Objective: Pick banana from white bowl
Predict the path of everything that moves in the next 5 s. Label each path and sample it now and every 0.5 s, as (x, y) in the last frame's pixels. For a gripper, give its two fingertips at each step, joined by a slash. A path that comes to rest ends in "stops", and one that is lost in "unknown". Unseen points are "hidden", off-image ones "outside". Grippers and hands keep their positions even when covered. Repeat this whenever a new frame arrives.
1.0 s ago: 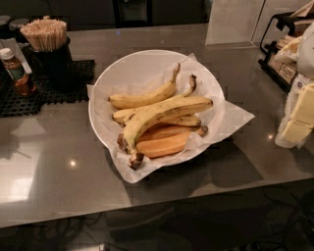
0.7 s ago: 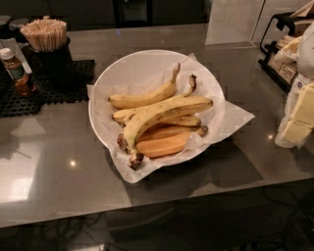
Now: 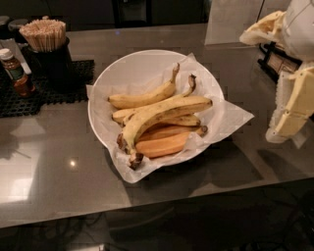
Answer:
robot gripper: (241, 40)/(272, 140) (205, 25)/(244, 129) (182, 30)/(219, 127) (166, 43)/(196, 131) (150, 57)/(174, 134) (147, 63)/(169, 138) (147, 71)/(166, 140) (149, 79)/(165, 140) (158, 93)/(171, 146) (165, 99)/(174, 145) (168, 103)/(171, 131)

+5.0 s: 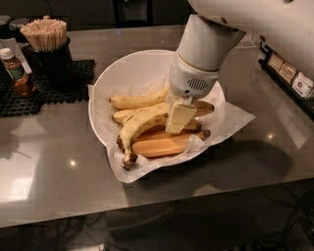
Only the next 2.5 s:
large yellow banana: (156, 117) (154, 122) (155, 119) (157, 115) (158, 108) (152, 105)
robot gripper: (168, 103)/(171, 131) (165, 106)/(169, 127) (166, 103)/(170, 125) (168, 98)/(173, 121) (170, 90)/(177, 116) (167, 84)/(173, 114)

